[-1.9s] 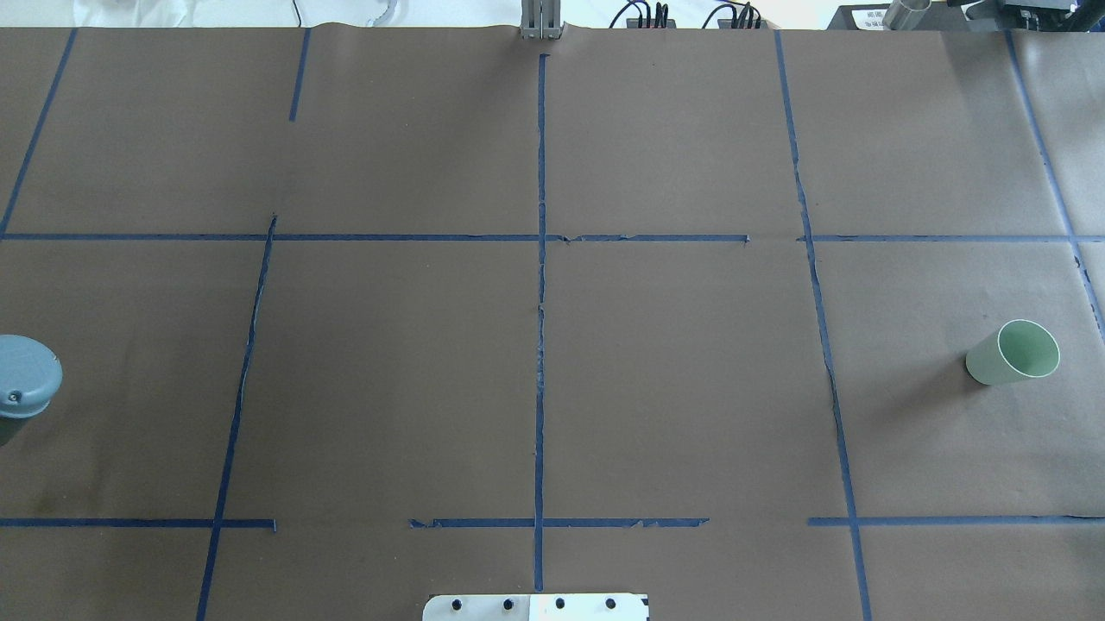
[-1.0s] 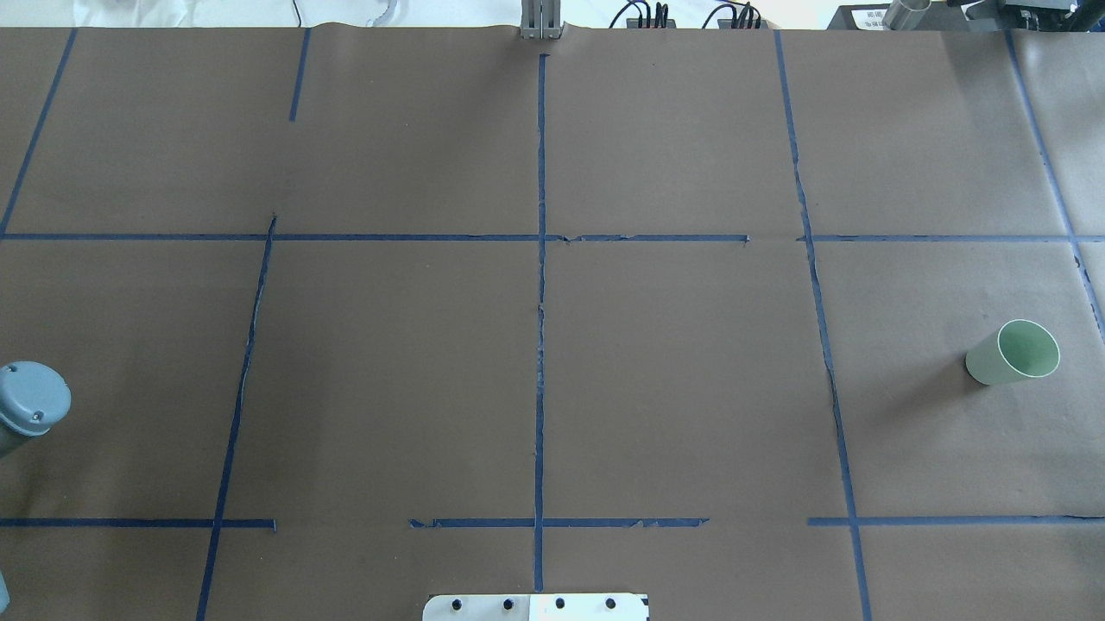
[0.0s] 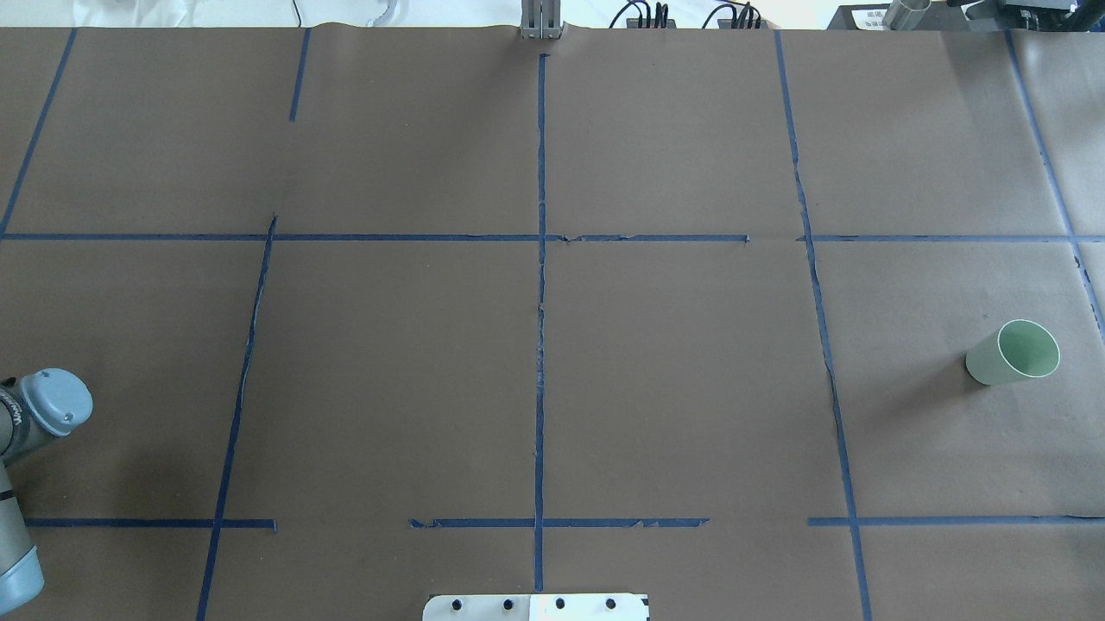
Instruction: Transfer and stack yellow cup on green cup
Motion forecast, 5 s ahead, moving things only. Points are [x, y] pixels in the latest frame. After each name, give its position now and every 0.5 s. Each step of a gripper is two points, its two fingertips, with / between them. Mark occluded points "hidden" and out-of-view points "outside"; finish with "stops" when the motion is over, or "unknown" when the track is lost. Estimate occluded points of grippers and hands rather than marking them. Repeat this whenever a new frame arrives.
yellow cup: hidden hidden hidden hidden hidden hidden hidden hidden hidden [59, 164] [149, 145]
robot's left gripper: outside outside outside outside outside outside outside outside outside [52, 168]/[110, 151] [175, 158]/[230, 156]

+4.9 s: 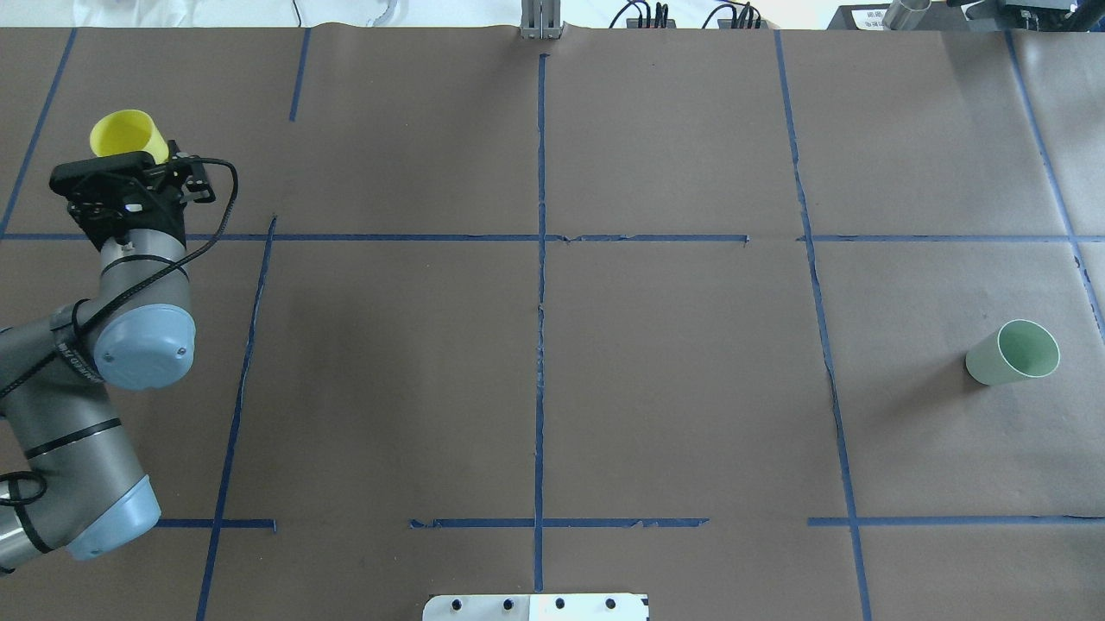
yellow cup: [131, 141] [283, 170] [334, 189] [418, 240] [483, 282] [486, 291] [494, 310] [502, 324] [505, 327] [510, 335] [514, 338]
robot's left gripper: [158, 156]/[214, 153] [285, 180]/[334, 190] [388, 209]/[430, 231] [460, 243]/[494, 276] [485, 275]/[511, 319] [486, 283]/[509, 331] [492, 302]/[515, 350] [501, 310]/[526, 358] [504, 311]/[529, 359] [509, 319]/[533, 368] [513, 322]/[538, 370]
robot's right gripper: outside outside outside [1057, 320]/[1094, 290] [912, 273]/[954, 252] [715, 288]/[769, 278] [604, 287]/[672, 285] [546, 301]/[618, 303] [530, 323]/[602, 323] [524, 324]/[596, 323] [511, 329]/[580, 327]

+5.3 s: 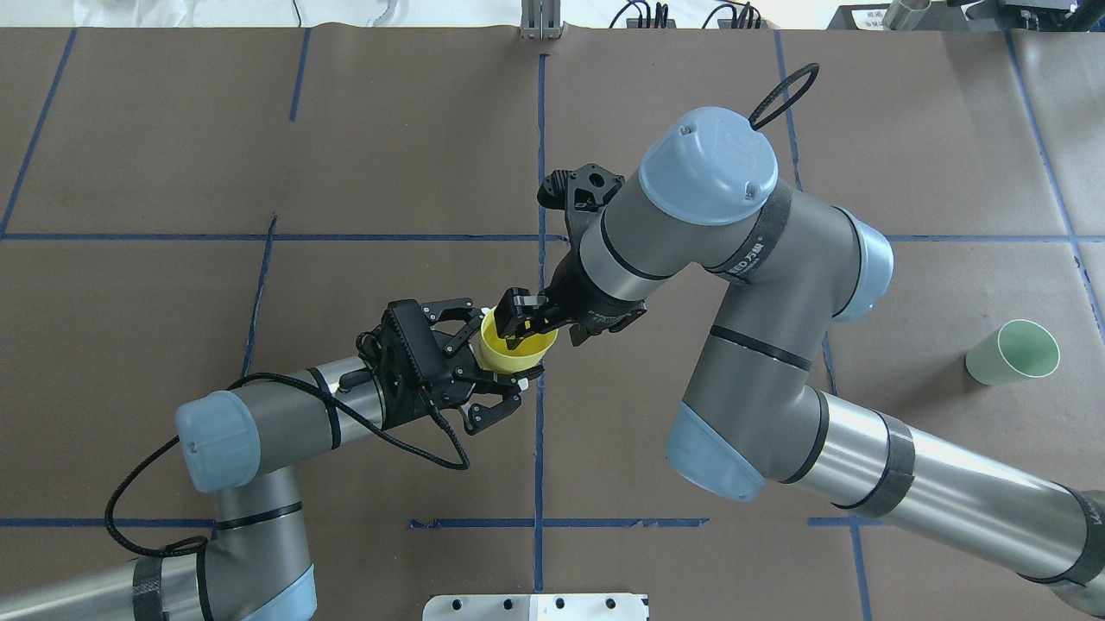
yellow cup: [516, 340] [515, 338] [520, 330] [541, 310] [606, 273] [748, 252] [900, 262] [1015, 284] [1053, 313] [1059, 325] [1058, 329]
robot's left gripper: [515, 322]/[539, 371] [515, 322]/[540, 370] [512, 315]/[544, 378] [510, 312]/[544, 380] [515, 311]/[549, 379] [518, 313]/[555, 379] [518, 321]/[557, 386] [512, 312]/[554, 376] [506, 301]/[550, 364] stops
robot's right gripper: [508, 340]/[574, 338] [524, 346]/[552, 344] [537, 341]/[540, 341] [547, 327]/[550, 327] [602, 284]/[605, 285] [749, 266]/[751, 267] [911, 279]/[913, 281] [1032, 300]/[1035, 301] [1080, 328]/[1084, 330] [1088, 344]/[1091, 345] [1087, 347]/[1090, 348]

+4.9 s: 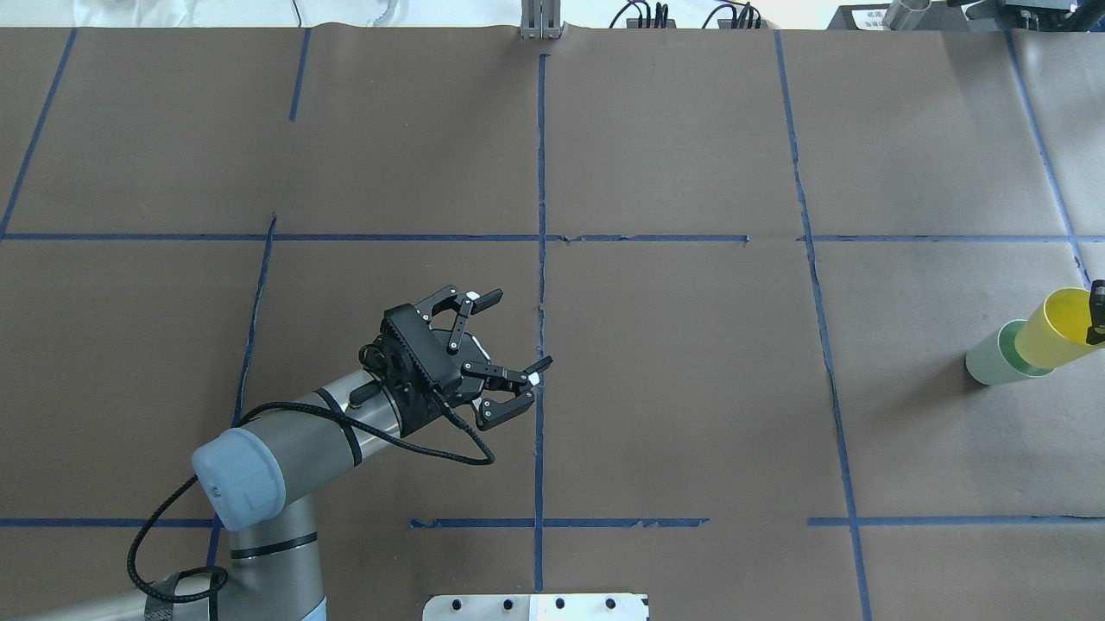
yellow cup: [1060, 328] [1044, 337] [1028, 346] stops
robot's left gripper: [502, 300]/[548, 361] [503, 300]/[548, 362] [501, 301]/[547, 362] [463, 264]/[512, 316] [362, 178]/[417, 216] [207, 132]/[269, 164] [8, 82]/[77, 116] outside outside outside outside
robot's right gripper: [1087, 347]/[1091, 348] [1082, 348]/[1086, 349] [1072, 344]/[1090, 350] [1049, 320]/outside [1085, 304]/outside outside outside outside outside outside outside

